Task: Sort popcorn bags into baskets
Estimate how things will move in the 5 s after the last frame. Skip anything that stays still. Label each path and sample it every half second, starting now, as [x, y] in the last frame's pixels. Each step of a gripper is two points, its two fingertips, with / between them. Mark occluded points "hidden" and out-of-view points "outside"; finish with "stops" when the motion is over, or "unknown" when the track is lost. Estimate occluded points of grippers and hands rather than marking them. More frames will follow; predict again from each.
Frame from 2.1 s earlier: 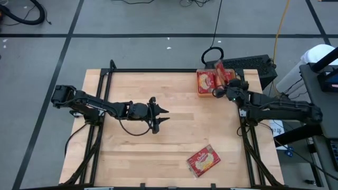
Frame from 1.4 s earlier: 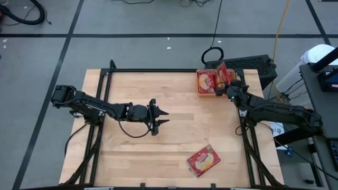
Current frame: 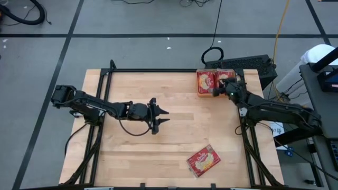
red popcorn bag: [203, 161] [203, 161] [203, 161] [203, 161] [203, 161] [200, 157] [193, 144] [189, 134] [189, 134] [191, 130] [193, 131]
robot's left gripper: [169, 113]/[170, 119] [169, 113]/[170, 119] [169, 114]/[170, 119] [169, 127]/[169, 133] [173, 137]/[174, 143] [177, 141]/[177, 147] [176, 134]/[177, 140] [172, 133]/[173, 139] [177, 140]/[177, 151] [178, 138]/[178, 142] [179, 132]/[179, 132]
robot's right gripper: [219, 81]/[222, 80] [224, 84]/[224, 84] [219, 82]/[219, 82] [201, 114]/[201, 113] [205, 148]/[205, 148] [200, 159]/[200, 158] [189, 138]/[189, 137] [187, 124]/[187, 124] [195, 128]/[195, 127] [196, 128]/[196, 128] [198, 123]/[199, 120]

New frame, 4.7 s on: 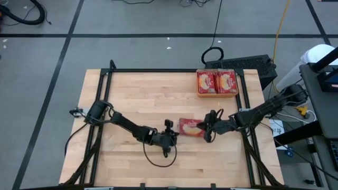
red popcorn bag: [193, 128] [193, 132] [192, 132] [193, 134] [190, 134] [189, 132] [189, 128] [190, 124] [186, 116] [183, 108] [182, 106]
robot's left gripper: [179, 134]/[179, 134] [180, 133]/[180, 133] [180, 134]/[180, 134] [181, 133]/[181, 133] [179, 127]/[179, 127] [173, 119]/[173, 125] [179, 113]/[181, 121] [189, 118]/[190, 124] [187, 117]/[187, 118] [180, 105]/[180, 105] [181, 104]/[181, 105]
robot's right gripper: [196, 126]/[197, 125] [197, 124]/[200, 120] [190, 126]/[191, 118] [191, 133]/[189, 126] [191, 131]/[189, 129] [189, 122]/[190, 121] [193, 118]/[193, 118] [193, 122]/[193, 121] [194, 123]/[194, 119] [197, 119]/[198, 114] [194, 115]/[195, 110]

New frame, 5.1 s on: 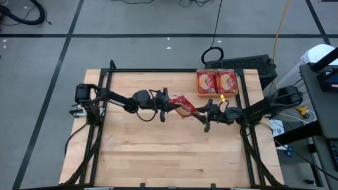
red popcorn bag: [182, 106] [183, 103] [192, 93] [204, 79] [209, 76] [213, 75] [210, 77] [210, 78] [206, 80] stops
robot's left gripper: [181, 104]/[181, 105] [181, 102]/[181, 106] [178, 91]/[181, 101] [180, 103]/[182, 111] [180, 108]/[182, 116] stops
robot's right gripper: [192, 114]/[193, 110] [189, 109]/[189, 109] [198, 100]/[198, 100] [209, 87]/[209, 87] [212, 86]/[212, 86] [214, 85]/[215, 85] [209, 85]/[210, 85] [209, 87]/[210, 87] [208, 85]/[211, 85] stops

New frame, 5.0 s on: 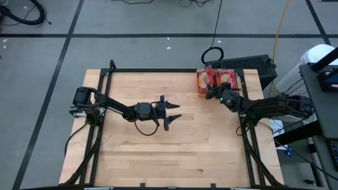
robot's left gripper: [180, 106]/[182, 115] [180, 109]/[182, 118] [180, 108]/[182, 116] [180, 108]/[182, 116] [180, 108]/[182, 116] [176, 109]/[177, 117] [165, 109]/[167, 117] [160, 110]/[162, 118] [161, 109]/[163, 117] [159, 119]/[159, 120] [149, 116]/[149, 116]
robot's right gripper: [207, 84]/[211, 84] [211, 87]/[215, 86] [207, 78]/[210, 77] [207, 80]/[207, 80] [205, 78]/[205, 78] [199, 93]/[199, 93] [199, 107]/[199, 107] [202, 113]/[202, 113] [203, 113]/[203, 113] [206, 116]/[206, 116] [210, 117]/[210, 117]

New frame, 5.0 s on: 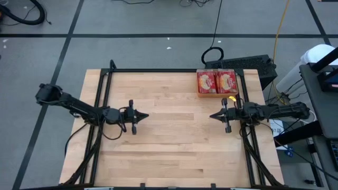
robot's left gripper: [149, 116]/[149, 116] [147, 115]/[147, 115] [145, 113]/[145, 114] [141, 115]/[141, 116] [137, 114]/[137, 114] [133, 115]/[133, 116] stops

